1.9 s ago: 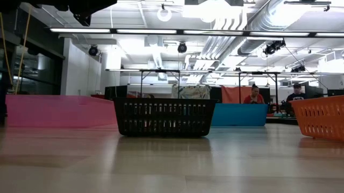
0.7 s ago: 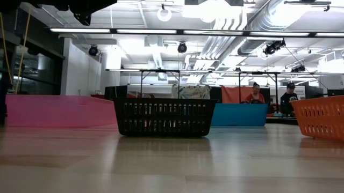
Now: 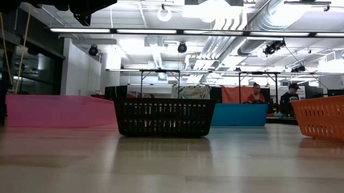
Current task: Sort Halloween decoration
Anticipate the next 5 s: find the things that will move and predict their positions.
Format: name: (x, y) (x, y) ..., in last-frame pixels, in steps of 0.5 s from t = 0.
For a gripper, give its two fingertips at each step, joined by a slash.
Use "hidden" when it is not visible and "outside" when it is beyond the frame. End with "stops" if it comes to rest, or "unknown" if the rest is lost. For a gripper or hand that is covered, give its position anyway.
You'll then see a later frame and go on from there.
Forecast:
robot's left gripper: outside outside outside outside outside (109, 14)/(103, 5) (109, 16)/(103, 5) (108, 21)/(102, 11) (107, 25)/(101, 14) (106, 27)/(102, 15) (112, 18)/(107, 7)
robot's right gripper: outside outside outside outside (335, 44)/(332, 46) (210, 72)/(209, 73) (229, 47)/(229, 48) (214, 39)/(217, 40) (207, 54)/(211, 55) (232, 26)/(230, 32) outside/(237, 2)

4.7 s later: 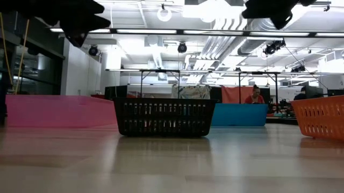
robot's left gripper: (109, 21)/(104, 10) (112, 23)/(107, 13) (15, 7)/outside outside outside outside outside outside outside outside outside
robot's right gripper: (246, 8)/(243, 15) outside/(225, 2) (214, 10)/(214, 15) (212, 15)/(212, 20) (201, 28)/(202, 32) (199, 31)/(200, 34) (200, 33)/(201, 36) (200, 33)/(201, 36) (200, 33)/(201, 36) (202, 38)/(203, 41) (202, 38)/(203, 42)

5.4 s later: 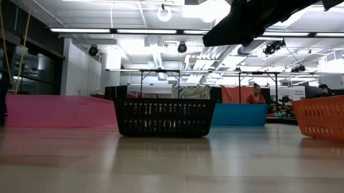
robot's left gripper: outside outside outside outside outside outside outside outside (3, 65)/(3, 65) (166, 63)/(166, 63) (165, 26)/(165, 26)
robot's right gripper: (203, 40)/(204, 43) (203, 40)/(204, 43) (203, 40)/(204, 43) (203, 40)/(204, 43) (203, 40)/(204, 43) (204, 41)/(204, 44) (204, 41)/(204, 44) (204, 41)/(204, 44) (204, 42)/(205, 45) (211, 54)/(211, 57) (191, 46)/(194, 48)

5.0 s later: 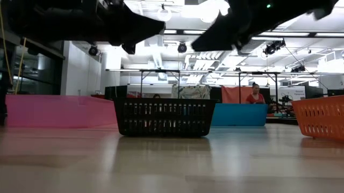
robot's left gripper: (165, 26)/(165, 26) (171, 41)/(171, 41) (210, 66)/(210, 66) (201, 91)/(202, 91) (196, 83)/(202, 83) (163, 61)/(166, 55) (124, 25)/(124, 14) (120, 22)/(119, 13) (113, 17)/(111, 9) stops
robot's right gripper: (191, 46)/(194, 48) (182, 10)/(184, 12) outside outside outside outside (183, 40)/(186, 43) (150, 87)/(154, 89) (138, 108)/(143, 109) (149, 118)/(153, 118) (146, 123)/(149, 123)

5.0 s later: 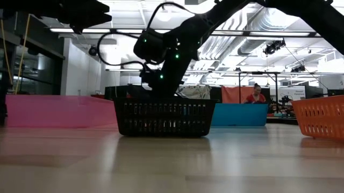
robot's right gripper: (146, 123)/(149, 123) (142, 112)/(145, 113) (143, 118)/(146, 119) (142, 121)/(145, 121) (152, 108)/(154, 107) (172, 113)/(172, 112) (157, 109)/(158, 108) (154, 109)/(162, 110) (155, 103)/(164, 105) (154, 121)/(164, 122) (157, 127)/(167, 128)

